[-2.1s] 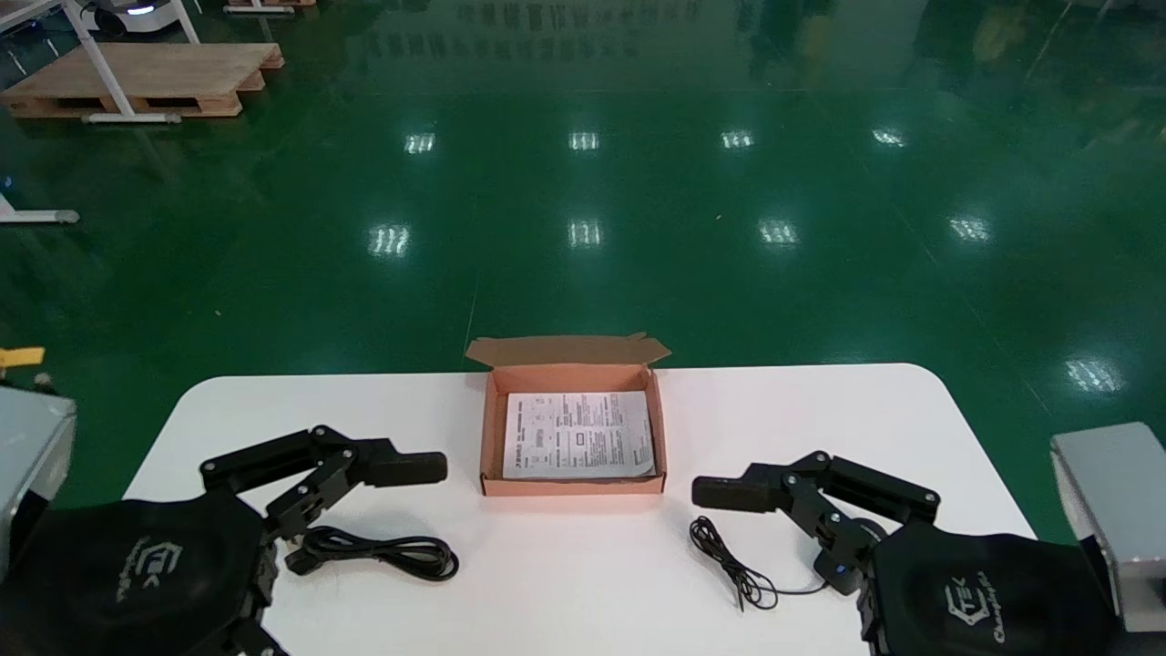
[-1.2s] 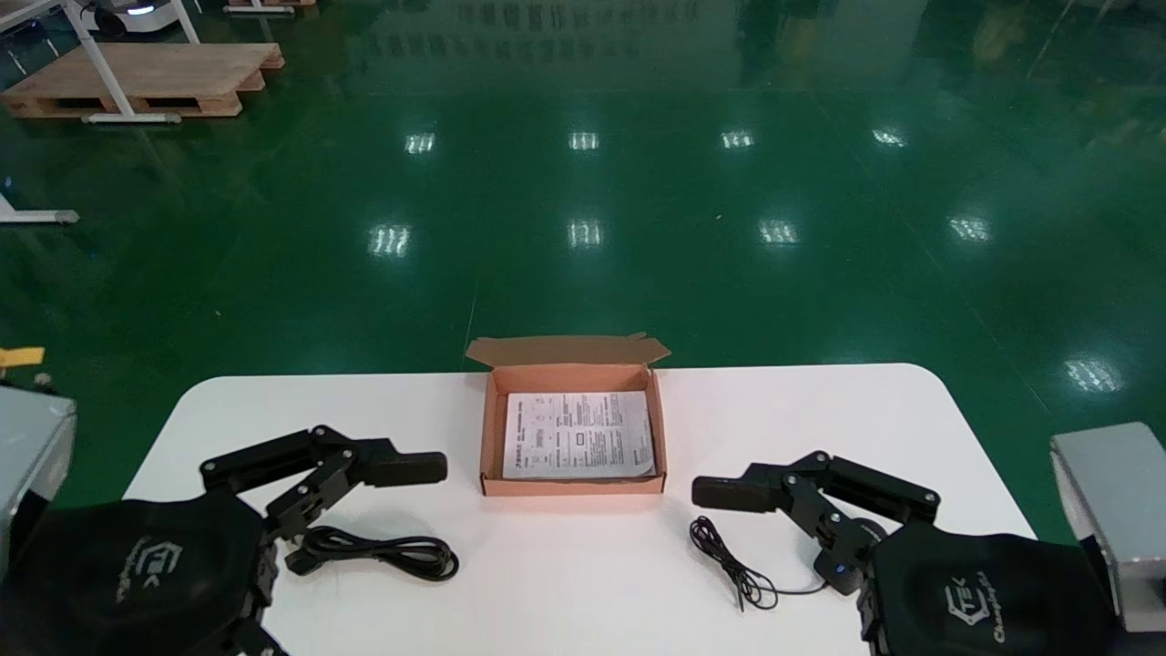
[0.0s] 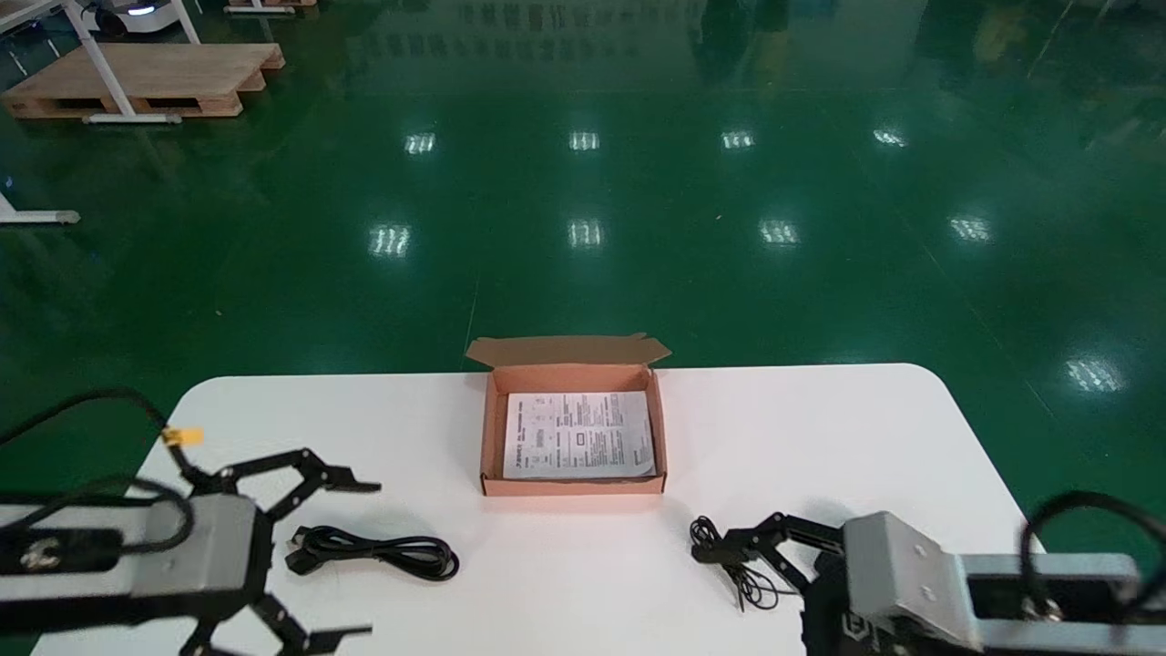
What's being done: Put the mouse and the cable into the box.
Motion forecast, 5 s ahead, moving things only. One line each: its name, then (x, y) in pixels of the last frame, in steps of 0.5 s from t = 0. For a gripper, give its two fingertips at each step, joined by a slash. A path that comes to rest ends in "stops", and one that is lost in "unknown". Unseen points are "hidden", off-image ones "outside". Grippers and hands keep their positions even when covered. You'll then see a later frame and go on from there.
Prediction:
black bundled power cable: (373, 554) (373, 554) (373, 554) (373, 554) (373, 554) (373, 554) (373, 554) (373, 554) (373, 554) (375, 554) (389, 524)
robot's left gripper: (370, 630)/(380, 518) (357, 589)/(367, 495) (354, 595)/(371, 518) (363, 595)/(377, 523) (365, 597)/(378, 525) (364, 597)/(377, 525) (364, 597)/(377, 525) (366, 595)/(378, 528) (371, 584)/(379, 537) (376, 569)/(379, 551) (375, 546)/(376, 536)
robot's right gripper: outside/(699, 561) outside/(708, 562) outside/(702, 598) outside/(703, 620) outside/(712, 588) (708, 608)/(728, 539) (719, 595)/(740, 531) (719, 592)/(739, 532) (718, 584)/(733, 540) (720, 570)/(725, 553) (728, 550)/(730, 543)

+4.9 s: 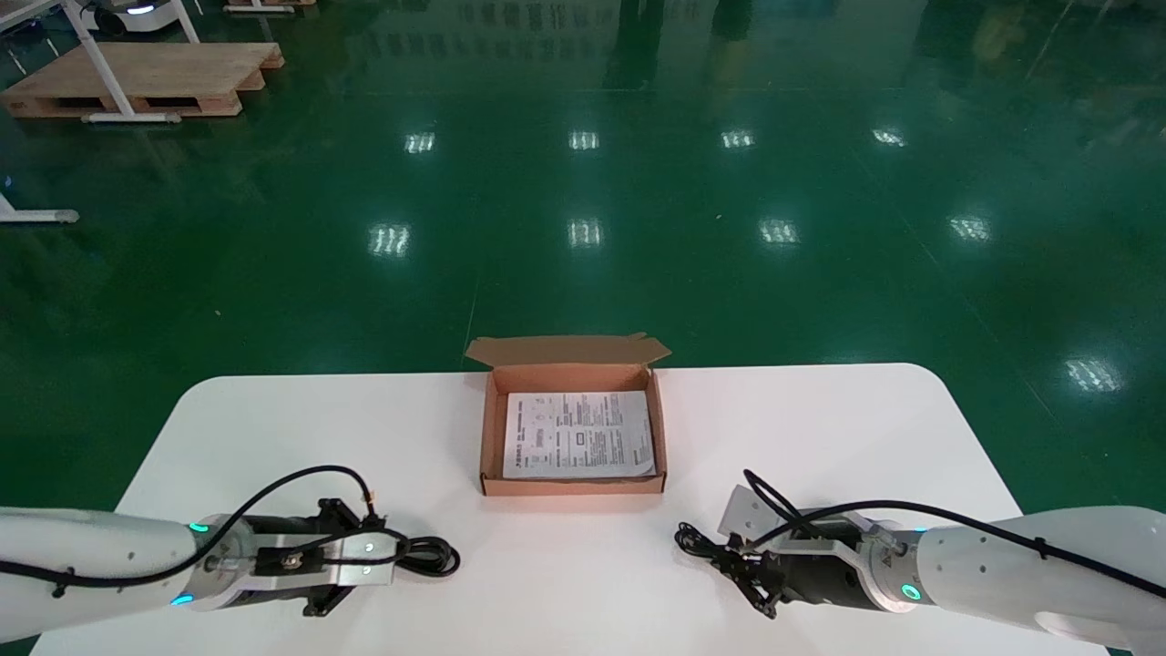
black bundled power cable: (375, 554) (442, 404) (517, 377) (558, 389) (575, 405) (587, 420) (595, 432) stops
black wired mouse: (851, 550) (851, 462) (859, 411) (857, 396) (846, 399) (842, 402) (839, 388) (802, 328) (679, 326) (558, 420) (515, 459)
robot's left gripper: (376, 561)/(378, 551) (426, 427)/(426, 418) (548, 384)/(549, 376) (551, 383)/(552, 376) (580, 396)/(583, 389) (571, 406)/(573, 399) (570, 410)/(575, 394) (497, 360)/(501, 321) (344, 292)/(334, 235) (328, 293)/(318, 233) (328, 293)/(318, 233)
robot's right gripper: (722, 562)/(724, 555) (795, 397)/(799, 391) (843, 254)/(848, 248) (843, 258)/(847, 252) (843, 258)/(847, 252) (843, 258)/(847, 252) (843, 258)/(847, 252) (830, 266)/(834, 260) (686, 277)/(689, 270) (515, 331)/(517, 324) (520, 345)/(522, 338)

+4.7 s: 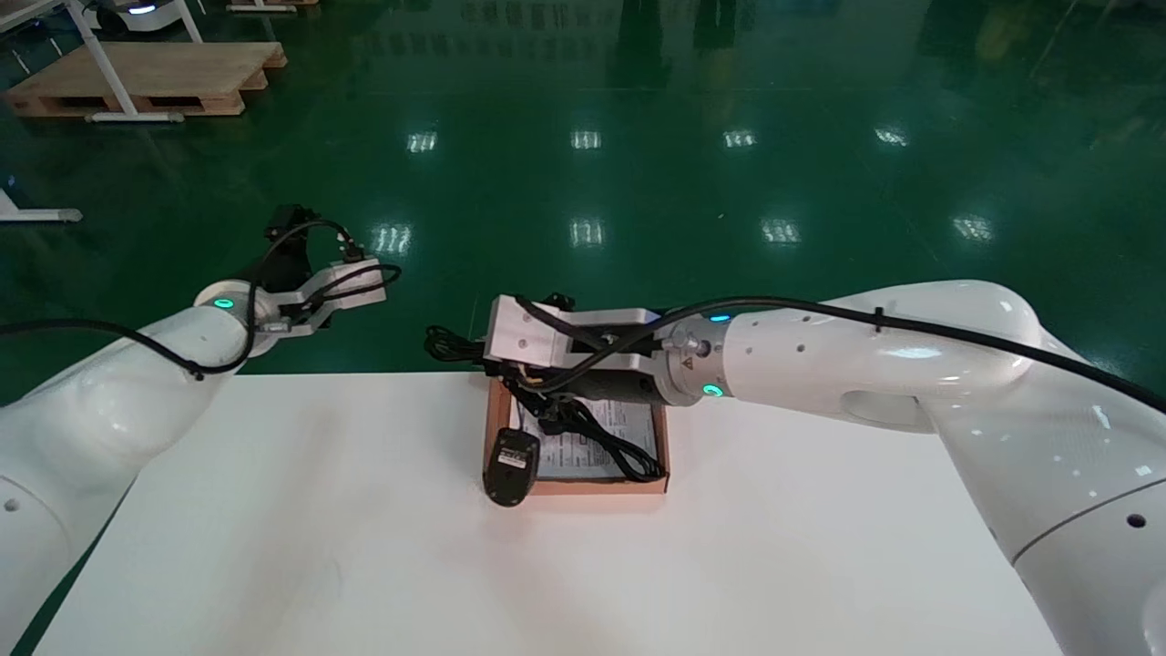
black wired mouse: (510, 466) (518, 454) (527, 442) (537, 442) (547, 451) (561, 457) stops
robot's left gripper: (328, 293)/(318, 233) (328, 293)/(318, 233) (328, 293)/(318, 233) (328, 293)/(318, 233) (328, 293)/(318, 233) (328, 293)/(318, 233) (351, 331)/(333, 272) (416, 392)/(384, 339) (465, 413)/(426, 358) (473, 470)/(443, 384) outside/(425, 507)
robot's right gripper: (504, 351)/(506, 344) (527, 336)/(528, 329) (512, 328)/(514, 321) (521, 372)/(522, 365) (565, 372)/(567, 366) (567, 377)/(571, 364) (559, 399)/(571, 365) (550, 437)/(580, 379) (574, 461)/(612, 388) (631, 528)/(661, 425) outside/(715, 523)

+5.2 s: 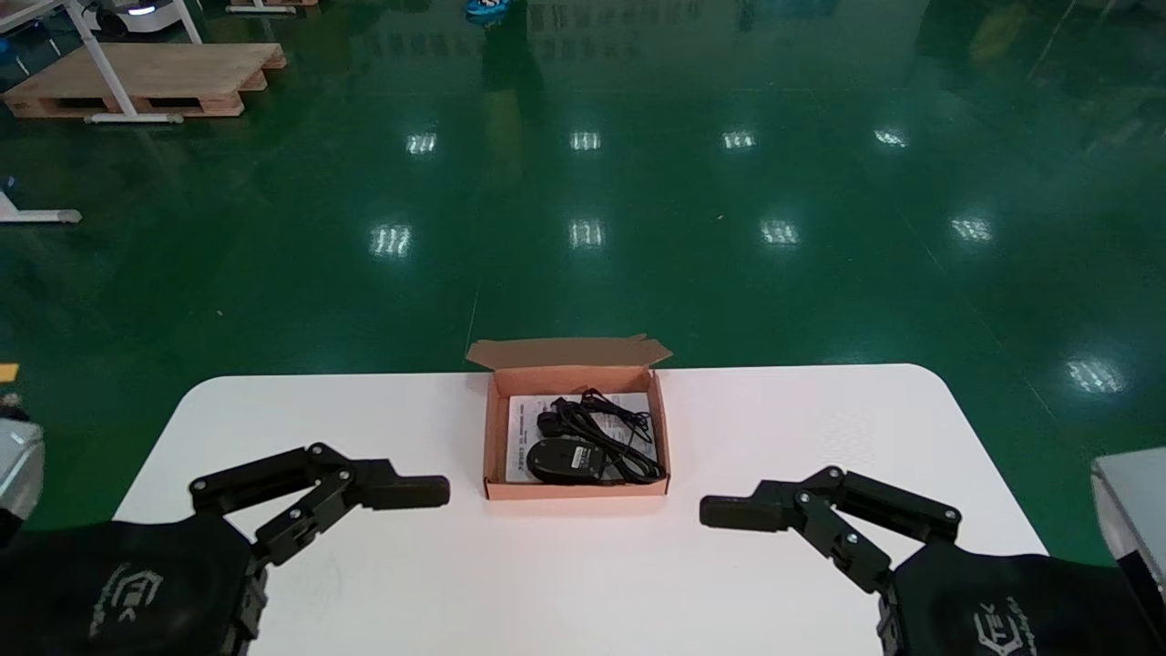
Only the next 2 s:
robot's left gripper: outside/(422, 522) outside/(424, 503) stops
robot's right gripper: outside/(721, 539) outside/(715, 523) stops

